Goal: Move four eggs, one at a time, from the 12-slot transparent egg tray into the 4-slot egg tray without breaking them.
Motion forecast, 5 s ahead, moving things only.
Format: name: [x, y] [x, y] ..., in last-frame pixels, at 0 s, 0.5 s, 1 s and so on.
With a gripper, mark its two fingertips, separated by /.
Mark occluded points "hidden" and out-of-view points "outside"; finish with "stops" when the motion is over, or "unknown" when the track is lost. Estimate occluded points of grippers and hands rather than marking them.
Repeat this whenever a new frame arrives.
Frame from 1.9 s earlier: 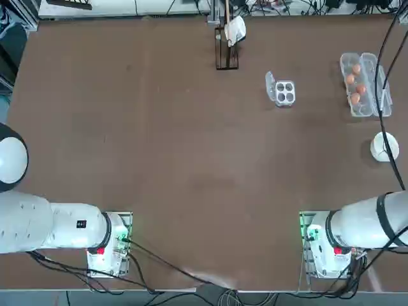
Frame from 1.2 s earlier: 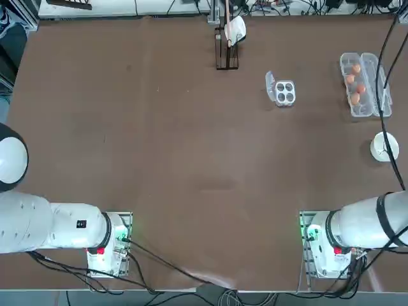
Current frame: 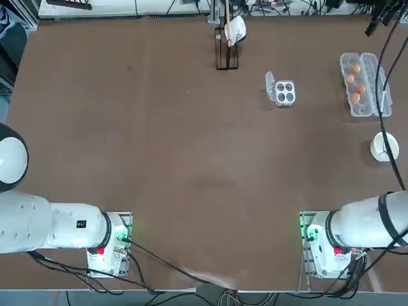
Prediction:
right gripper: [368, 35]/[368, 27] [378, 48]/[379, 40] [379, 70]/[381, 52] [376, 91]/[377, 69] [370, 100]/[371, 80] [367, 102]/[367, 82] [365, 102]/[365, 82] [361, 103]/[360, 83] [359, 105]/[357, 86] [358, 106]/[356, 87] [357, 106]/[355, 89]

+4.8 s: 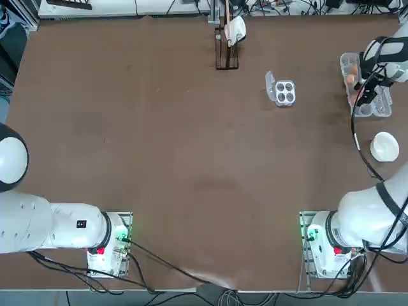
brown egg: [355, 98] [355, 98] [355, 98] [355, 98] [356, 96] [359, 88] [357, 79] [335, 71] [313, 69] [299, 73] [289, 76]
right gripper: [358, 106]/[355, 88] [357, 106]/[354, 89] [356, 105]/[354, 91] [356, 105]/[353, 92] [357, 103]/[354, 89] [361, 94]/[358, 81] [358, 83]/[358, 73] [332, 73]/[339, 67] [308, 71]/[319, 67] [294, 75]/[305, 72] [283, 78]/[295, 76]

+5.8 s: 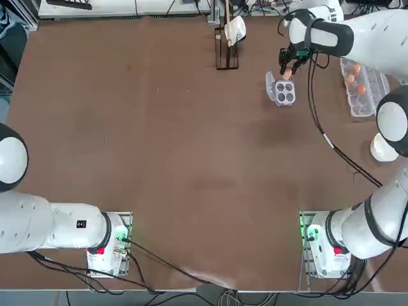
brown egg: [288, 73] [288, 73] [286, 77] [284, 84] [283, 90] [282, 92] [282, 95] stops
right gripper: [282, 74]/[294, 73] [282, 73]/[294, 72] [280, 78]/[292, 76] [279, 84]/[290, 83] [278, 90]/[289, 88] [277, 91]/[289, 90] [277, 91]/[291, 89] [285, 81]/[301, 79] [313, 67]/[328, 62] [347, 70]/[354, 61] [357, 77]/[361, 61]

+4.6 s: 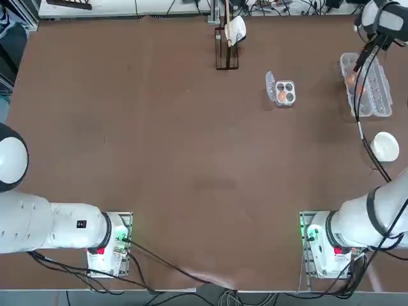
right gripper: [355, 71]/[360, 61] [358, 79]/[361, 61] [354, 82]/[354, 63] [355, 83]/[354, 65] [354, 85]/[353, 68] [352, 87]/[350, 71] [351, 88]/[349, 72] [351, 88]/[349, 73] [351, 86]/[349, 72] [353, 83]/[351, 70] [355, 77]/[354, 65]

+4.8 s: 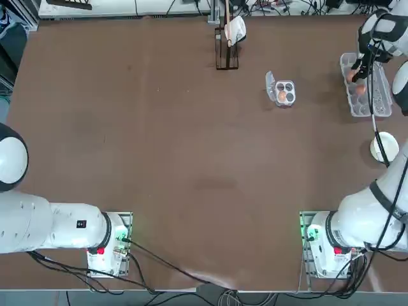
brown egg: [352, 75] [354, 68] [341, 63] [320, 61] [295, 66] [285, 76] [284, 82] [283, 84] stops
right gripper: [354, 81]/[353, 68] [356, 74]/[356, 61] [340, 67]/[344, 58] [317, 63]/[324, 57] [292, 67]/[301, 63] [281, 78]/[290, 74] [280, 84]/[290, 79] [283, 79]/[295, 74] [287, 71]/[300, 66] [292, 63]/[306, 58] [313, 66]/[325, 58]

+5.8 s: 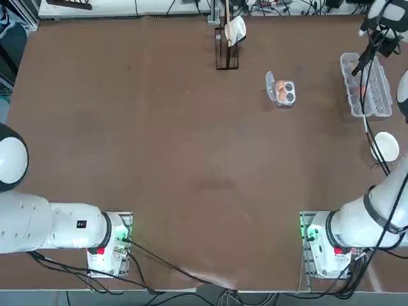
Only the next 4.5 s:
right gripper: [353, 75]/[360, 61] [360, 84]/[362, 67] [364, 92]/[363, 74] [365, 96]/[363, 78] [365, 99]/[362, 81] [364, 99]/[361, 81] [363, 99]/[360, 81] [363, 99]/[360, 82] [362, 97]/[360, 82] [362, 96]/[360, 82]

